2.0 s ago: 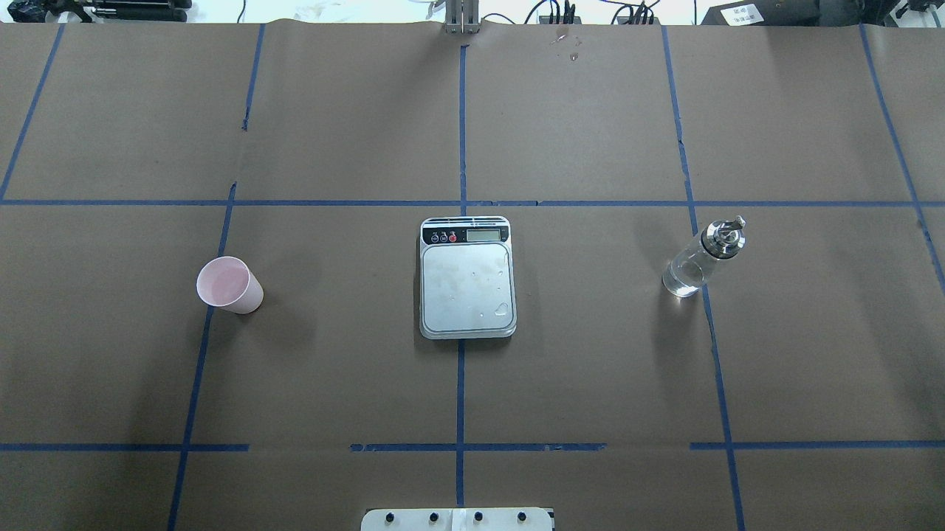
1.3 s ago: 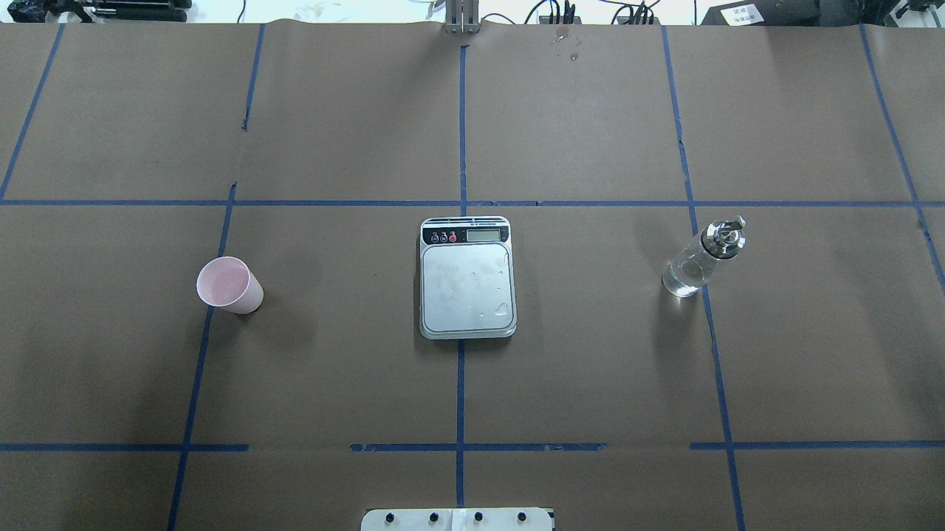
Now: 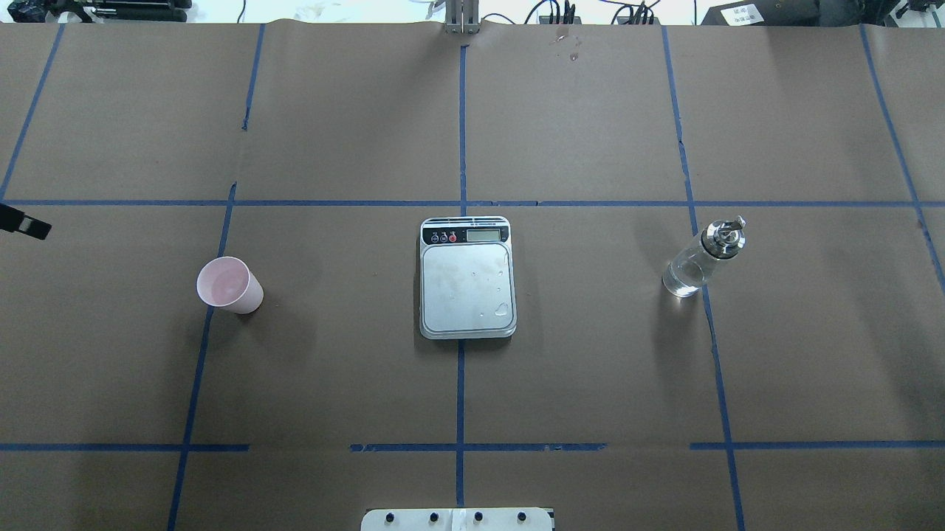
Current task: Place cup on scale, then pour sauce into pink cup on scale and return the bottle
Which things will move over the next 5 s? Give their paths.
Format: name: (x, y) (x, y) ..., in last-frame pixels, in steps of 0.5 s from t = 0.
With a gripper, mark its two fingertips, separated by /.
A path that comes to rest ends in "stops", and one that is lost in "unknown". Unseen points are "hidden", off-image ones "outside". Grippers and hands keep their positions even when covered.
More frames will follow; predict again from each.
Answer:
pink cup: (230, 285) (230, 285) (230, 285) (230, 285) (232, 284) (262, 264) (363, 242) (436, 259) (464, 268) stops
robot's left gripper: (11, 216)/(47, 232) (119, 235)/(163, 242) (162, 259)/(210, 265) (174, 273)/(222, 279) (192, 282)/(232, 286) (240, 270)/(242, 270) (344, 239)/(346, 239) (426, 264)/(428, 264) (443, 273)/(445, 272) stops
robot's right gripper: outside outside outside outside outside (944, 244)/outside (944, 245)/outside (937, 249)/outside (932, 252)/outside stops

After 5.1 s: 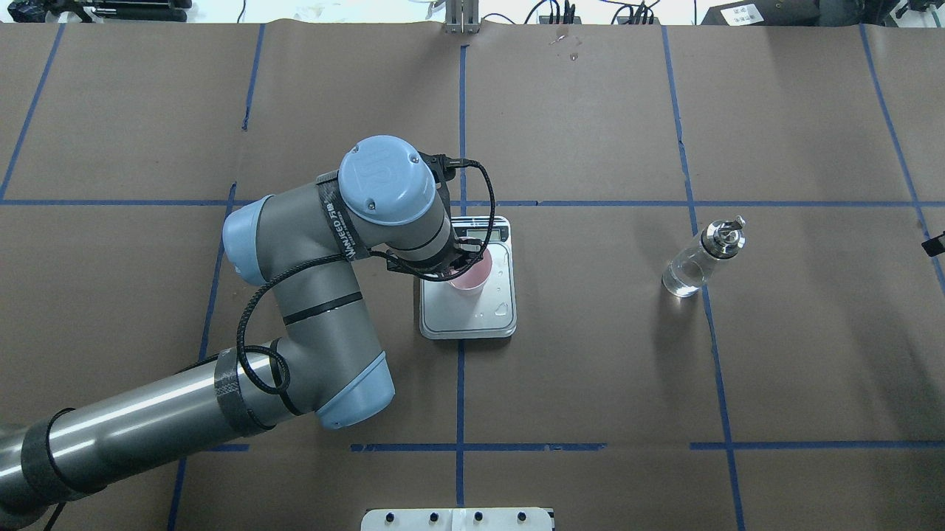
robot's left gripper: (443, 269)/(446, 269) (431, 268)/(462, 265) (393, 250)/(428, 246) (368, 224)/(404, 219) (315, 183)/(352, 180) (187, 163)/(225, 170) (108, 168)/(148, 181) (93, 167)/(132, 181) stops
robot's right gripper: (928, 251)/outside (918, 252)/outside (892, 254)/(925, 238) (789, 286)/(827, 278) (704, 321)/(750, 314) (666, 335)/(716, 330) (676, 304)/(730, 303) (684, 291)/(738, 294) (673, 279)/(727, 282) (677, 275)/(731, 276) (663, 267)/(718, 267)

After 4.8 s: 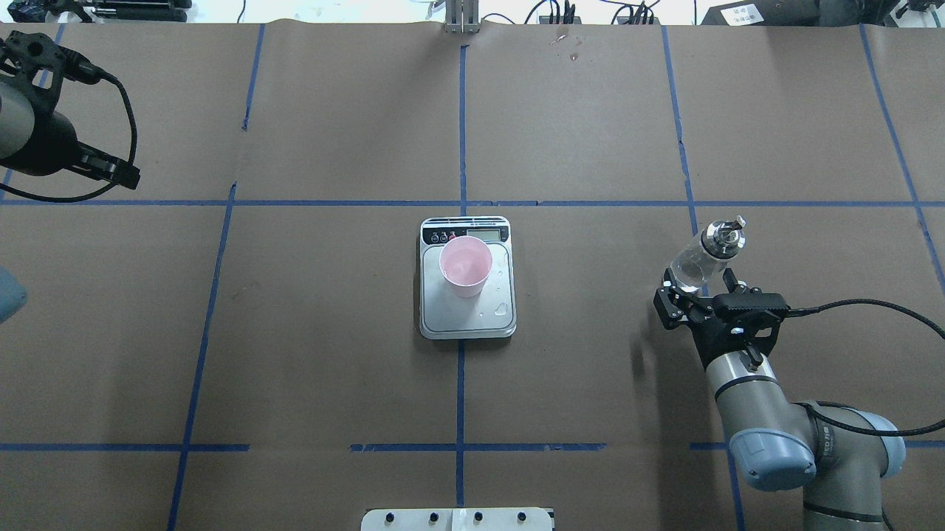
clear glass bottle with metal spout: (703, 258) (703, 258) (703, 258) (703, 258) (698, 251) (693, 243) (673, 231) (632, 222) (602, 226) (580, 236) (569, 243)
robot's right gripper: (670, 271)/(724, 271) (661, 260)/(716, 260) (669, 250)/(724, 252) (671, 251)/(722, 252) (673, 249)/(710, 250) (664, 237)/(705, 234) (648, 225)/(693, 217) (605, 216)/(651, 206) (574, 221)/(615, 204) (581, 235)/(609, 208) (576, 244)/(590, 213)

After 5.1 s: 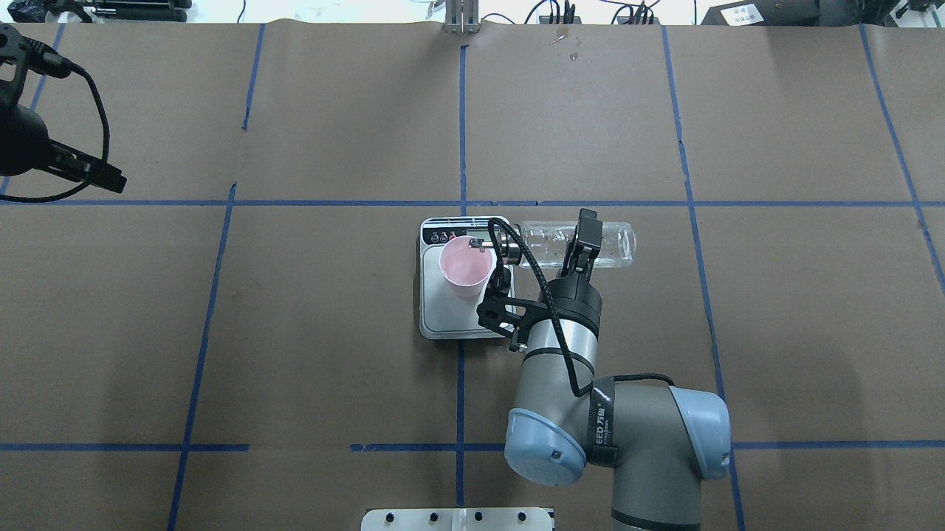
clear glass bottle with metal spout: (567, 245) (564, 242) (565, 231) (565, 221) (569, 209) (575, 197) (581, 188) (585, 185) (591, 187) (598, 197) (604, 208)
robot's right gripper: (575, 244)/(587, 213) (578, 241)/(585, 210) (584, 228)/(583, 197) (586, 218)/(579, 187) (591, 205)/(578, 173) (596, 190)/(579, 158) (603, 181)/(584, 148) (608, 177)/(589, 144) (612, 175)/(592, 142) (621, 180)/(605, 146) (615, 205)/(620, 172)

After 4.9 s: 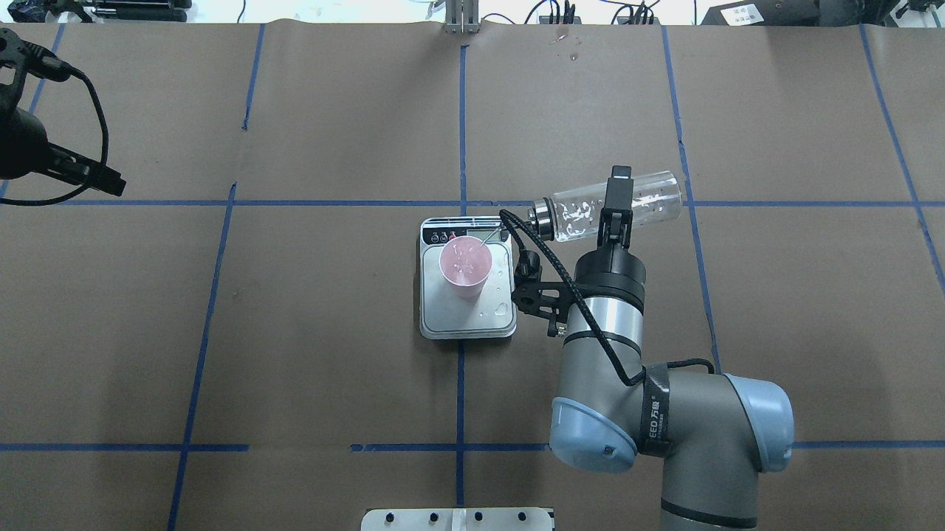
clear glass bottle with metal spout: (605, 207) (589, 224) (587, 240) (624, 243) (672, 241) (707, 250) (723, 257) stops
robot's right gripper: (617, 202)/(621, 168) (591, 231)/(616, 204) (574, 242)/(613, 223) (612, 247)/(655, 234) (637, 234)/(681, 235) (673, 240)/(713, 245) (688, 243)/(727, 249) (691, 249)/(729, 253) (691, 251)/(729, 255) (690, 253)/(732, 258) (686, 254)/(739, 261)

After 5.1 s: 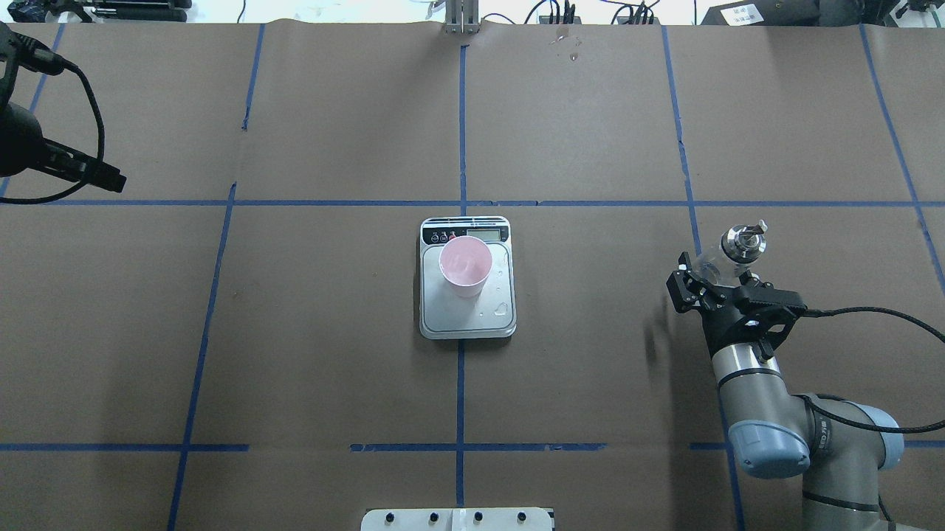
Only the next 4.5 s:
robot's left gripper: (76, 168)/(120, 183) (76, 168)/(120, 183) (74, 169)/(118, 183) (73, 177)/(117, 191) (73, 183)/(116, 197) (49, 174)/(89, 189) outside outside outside outside
robot's right gripper: (685, 254)/(738, 261) (680, 273)/(734, 277) (696, 299)/(750, 300) (768, 316)/(820, 314) (809, 310)/(861, 305) (866, 255)/(919, 248) outside outside outside outside

